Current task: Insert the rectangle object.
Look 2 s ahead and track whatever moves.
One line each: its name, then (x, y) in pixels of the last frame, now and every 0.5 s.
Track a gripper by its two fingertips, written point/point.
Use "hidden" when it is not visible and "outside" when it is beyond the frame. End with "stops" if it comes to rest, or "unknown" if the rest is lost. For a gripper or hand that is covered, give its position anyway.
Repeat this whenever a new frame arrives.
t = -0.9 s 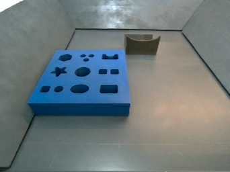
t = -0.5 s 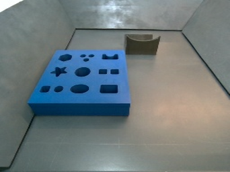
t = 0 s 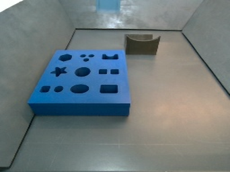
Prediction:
light blue rectangular block: (108, 1) (110, 22) (109, 50) (107, 66) (113, 76)
robot gripper: outside (95, 14)/(125, 14) (96, 49)/(122, 50) (96, 65)/(119, 66) (102, 75)/(124, 77)

